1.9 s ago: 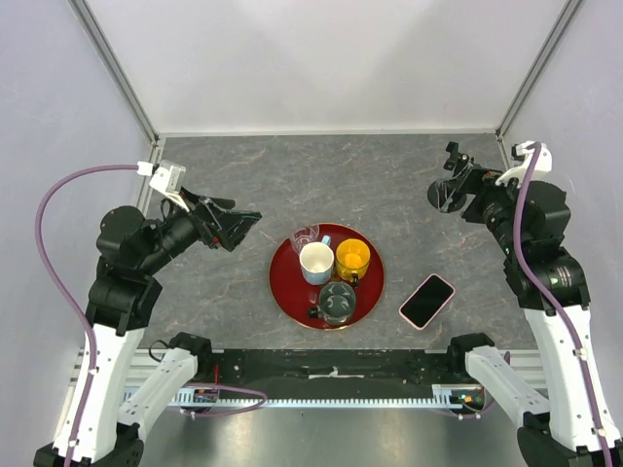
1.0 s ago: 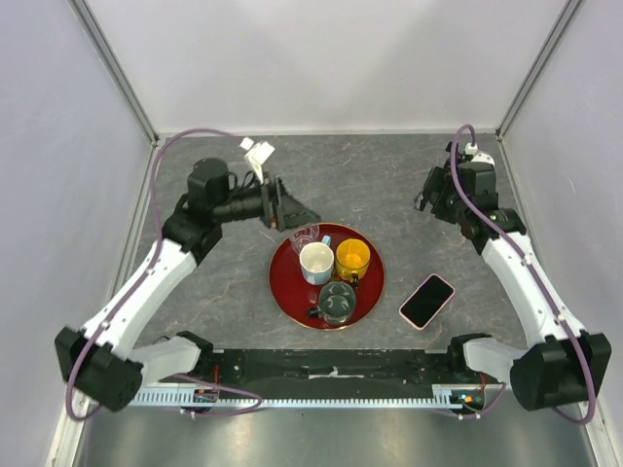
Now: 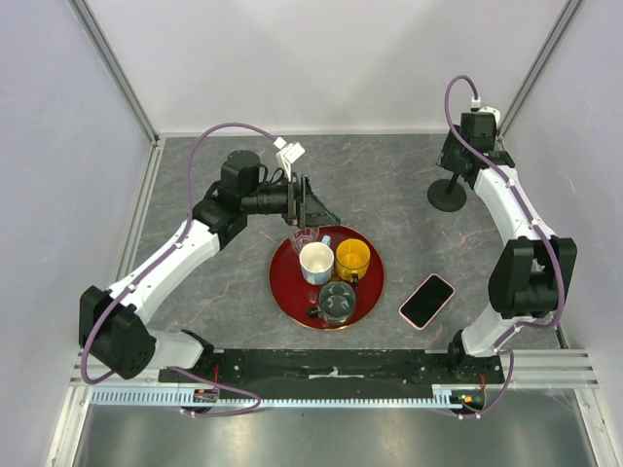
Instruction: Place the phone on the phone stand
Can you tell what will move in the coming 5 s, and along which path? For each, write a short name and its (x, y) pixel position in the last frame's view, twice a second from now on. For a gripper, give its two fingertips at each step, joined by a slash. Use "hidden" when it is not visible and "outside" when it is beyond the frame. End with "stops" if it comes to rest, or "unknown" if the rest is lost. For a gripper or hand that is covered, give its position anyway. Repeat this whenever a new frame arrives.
black phone stand: (451, 181) (451, 181) (447, 183) (388, 202) (376, 203) (384, 199) stops
robot's right gripper: (446, 160)/(464, 165) (446, 164)/(458, 167) (444, 168)/(451, 169) (387, 193)/(392, 189) (377, 198)/(382, 193) (388, 191)/(413, 174) (442, 215)/(475, 228) (432, 280)/(458, 301) (424, 284)/(449, 306) stops

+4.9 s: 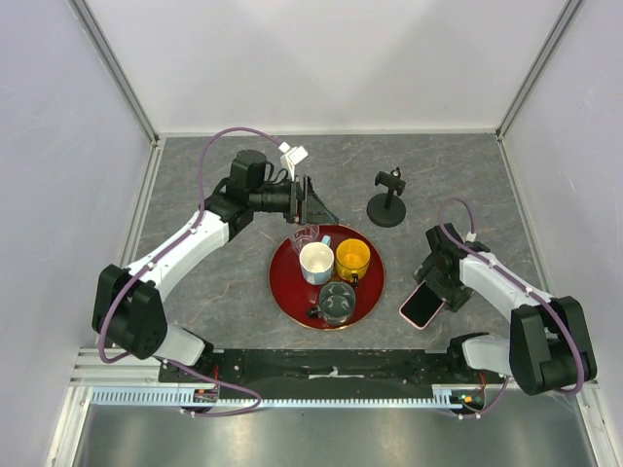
phone in pink case: (426, 302) (426, 301) (422, 279) (419, 254) (415, 240) (405, 242) (378, 255) (361, 258) (361, 257) (355, 251) (353, 250)
robot's left gripper: (328, 219)/(338, 221) (329, 221)/(339, 222) (329, 221)/(339, 223) (340, 231)/(348, 234) (363, 254)/(371, 269) (360, 252)/(372, 270) (360, 252)/(372, 269) (363, 262)/(363, 262) (362, 265)/(362, 265) (355, 259)/(355, 260) (353, 256)/(353, 257)
robot's right gripper: (422, 284)/(445, 306) (426, 289)/(441, 303) (421, 272)/(439, 289) (422, 239)/(440, 245) (414, 224)/(426, 229) (407, 225)/(418, 233) (378, 237)/(392, 245) (358, 243)/(377, 249) (370, 258)/(396, 248) (342, 300)/(354, 282) (344, 287)/(350, 274)

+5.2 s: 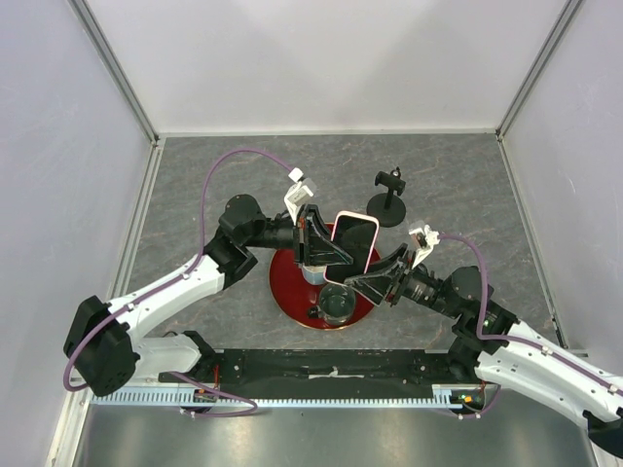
phone in pink case: (351, 249) (353, 251) (358, 267) (351, 279) (350, 281) (350, 282) (346, 273) (339, 251) (330, 241) stops
robot's left gripper: (353, 257)/(353, 257) (353, 257)/(353, 258) (356, 252)/(352, 263) (355, 259)/(353, 265) (354, 262)/(351, 268) (350, 264)/(349, 267) (350, 257)/(350, 257) (332, 227)/(332, 228) (326, 220)/(326, 221) stops
robot's right gripper: (344, 279)/(348, 271) (341, 275)/(341, 275) (358, 291)/(359, 290) (357, 301)/(357, 300) (357, 305)/(358, 304) (355, 307)/(355, 306) (349, 293)/(366, 274) (395, 246)/(429, 249) (396, 208)/(427, 213) (400, 194)/(418, 195) (398, 190)/(413, 190)

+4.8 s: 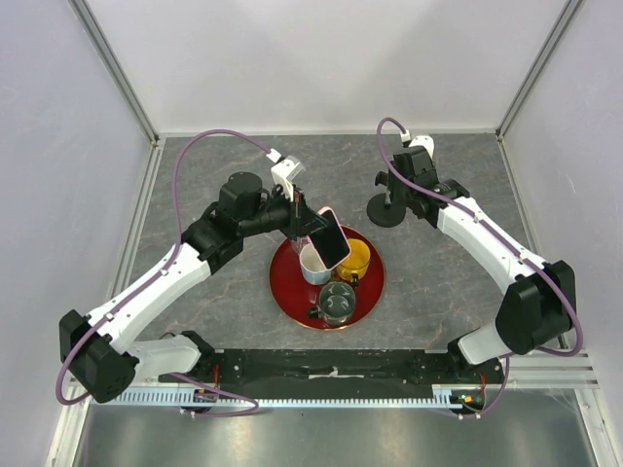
phone in pink case: (328, 238) (325, 235) (347, 196) (345, 194) (344, 194) (337, 201) (335, 203) (335, 205) (339, 198) (353, 178) (362, 175)
black phone stand: (387, 199) (385, 196) (372, 195) (370, 195) (370, 195) (370, 195) (370, 195) (370, 195) (368, 194) (362, 194) (350, 193)
robot's left gripper: (326, 220)/(326, 220) (325, 219)/(326, 219) (346, 179)/(346, 180) (343, 177)/(344, 177) (343, 178)/(343, 178) (338, 185)/(339, 185) (334, 186)/(335, 187) (334, 189)/(334, 190) (334, 188)/(334, 189) (349, 163)/(349, 164) (363, 162)/(363, 162)
robot's right gripper: (395, 193)/(415, 193) (403, 184)/(403, 184) (392, 183)/(392, 183) (376, 195)/(396, 194) (389, 202)/(401, 200) (392, 187)/(400, 185) (386, 188)/(393, 186) (386, 179)/(392, 177) (389, 177)/(389, 177) (383, 175)/(383, 175) (370, 170)/(370, 170)

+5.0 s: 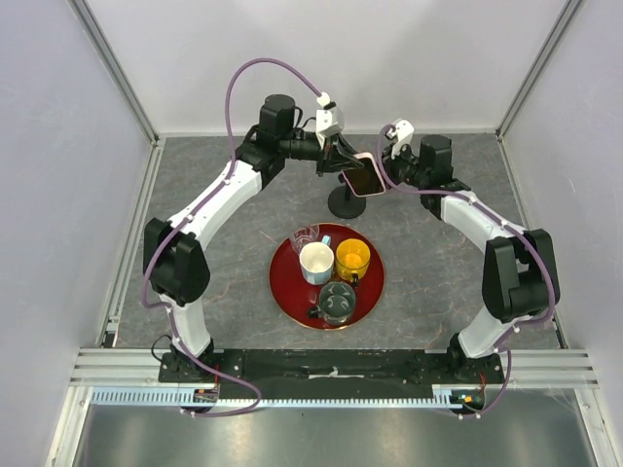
phone in pink case: (363, 175) (364, 175) (366, 183) (368, 185) (366, 184) (359, 187) (349, 172) (337, 146) (341, 147) (327, 159) (330, 183)
robot's left gripper: (364, 163)/(364, 164) (368, 167)/(368, 168) (372, 176)/(372, 177) (374, 177)/(374, 178) (375, 175)/(375, 176) (365, 180)/(365, 181) (351, 165)/(351, 165) (333, 134)/(333, 135) (337, 133)/(337, 133) (323, 140)/(323, 141) (327, 163)/(327, 163)
robot's right gripper: (369, 169)/(369, 169) (367, 168)/(367, 168) (367, 170)/(367, 170) (367, 174)/(367, 174) (368, 172)/(368, 172) (364, 177)/(373, 170) (364, 171)/(379, 166) (372, 167)/(382, 171) (369, 179)/(381, 173) (338, 189)/(349, 176) (336, 184)/(345, 169)

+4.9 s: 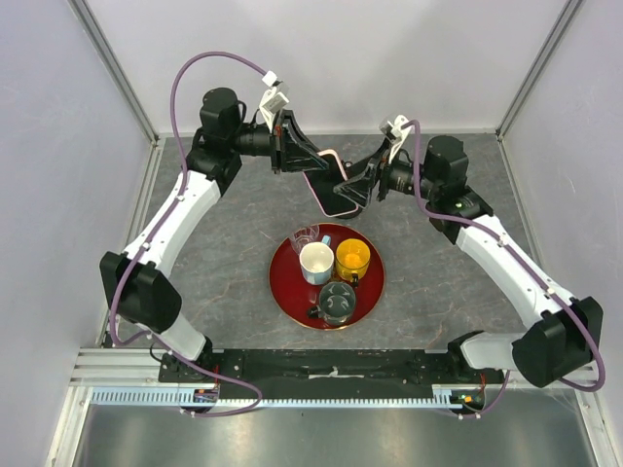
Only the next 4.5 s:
phone in pink case: (330, 183) (330, 181) (336, 181) (339, 174) (340, 172) (341, 164) (337, 153) (341, 156) stops
robot's left gripper: (328, 162)/(328, 163) (330, 160)/(330, 160) (325, 144)/(325, 155) (329, 151)/(328, 157) (343, 154)/(342, 156) (343, 148)/(343, 148) (337, 133)/(338, 133) (345, 140)/(345, 141) (349, 142)/(349, 143) (350, 143)/(350, 144)
robot's right gripper: (335, 187)/(347, 170) (325, 190)/(327, 183) (329, 182)/(329, 181) (331, 174)/(332, 173) (331, 175)/(331, 173) (336, 170)/(346, 159) (375, 168)/(393, 164) (377, 180)/(387, 177) (367, 184)/(379, 178) (364, 179)/(375, 174)

